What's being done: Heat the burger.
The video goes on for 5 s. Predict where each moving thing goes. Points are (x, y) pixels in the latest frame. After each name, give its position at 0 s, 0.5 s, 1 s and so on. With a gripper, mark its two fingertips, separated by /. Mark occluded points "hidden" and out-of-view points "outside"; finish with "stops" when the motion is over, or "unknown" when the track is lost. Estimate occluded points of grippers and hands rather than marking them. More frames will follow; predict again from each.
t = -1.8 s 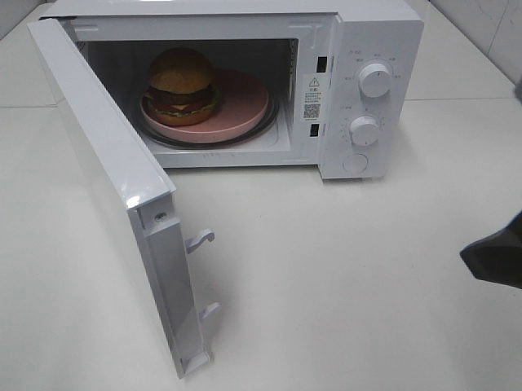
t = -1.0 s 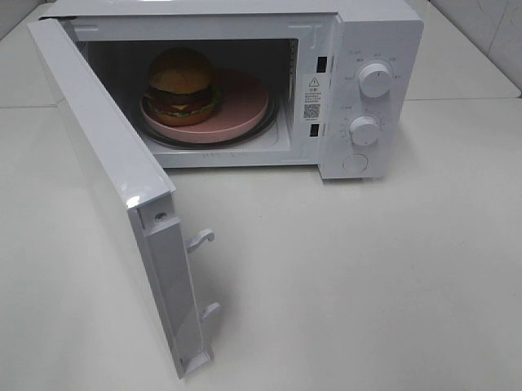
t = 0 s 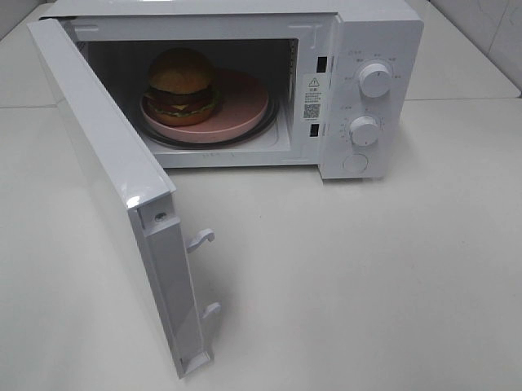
white microwave door: (119, 186) (119, 186) (119, 186) (119, 186) (119, 186) (119, 186) (119, 186) (119, 186) (119, 186) (121, 186) (151, 154)
left gripper: outside outside outside outside outside outside outside outside (7, 108)/(15, 150) (38, 111)/(42, 150) (85, 109)/(89, 146)

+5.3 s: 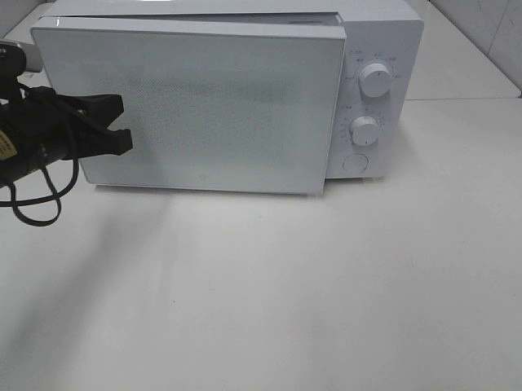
left gripper: (122, 103)/(130, 140) (165, 95)/(184, 129) (211, 91)/(234, 127) (257, 88)/(283, 124) (295, 94)/(318, 127) (320, 112)/(331, 137) (293, 169)/(294, 214) (170, 139)/(176, 199) (55, 96)/(67, 165) outside outside

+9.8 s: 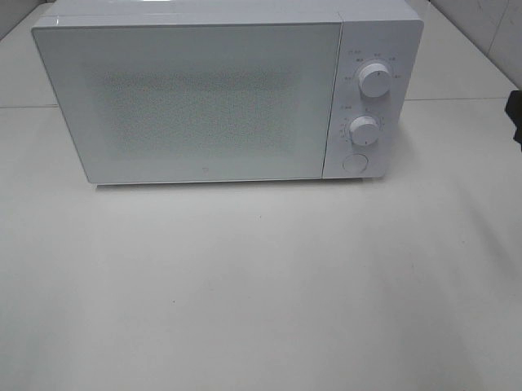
right gripper: (515, 137)/(509, 102) (433, 145)/(439, 110) (400, 141)/(423, 117) (367, 137)/(407, 124) (334, 133)/(391, 130) (331, 129)/(390, 126) (329, 135)/(388, 132) (345, 133)/(380, 131) (349, 129)/(378, 134) (354, 121)/(373, 142) (359, 118)/(367, 145)

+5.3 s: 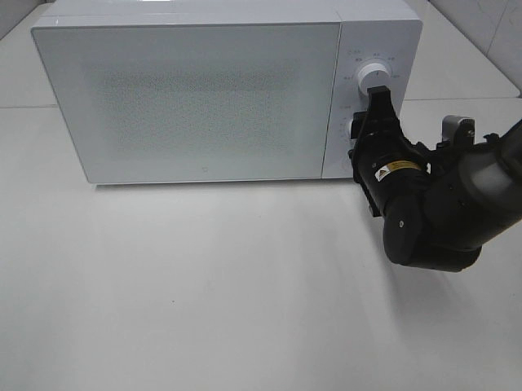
right gripper: (361, 116)/(365, 146) (361, 116)/(365, 146) (361, 116)/(365, 146) (351, 118)/(360, 156) (343, 114)/(358, 165) (347, 98)/(350, 121) (340, 86)/(348, 114) (368, 126)/(399, 95) outside outside outside

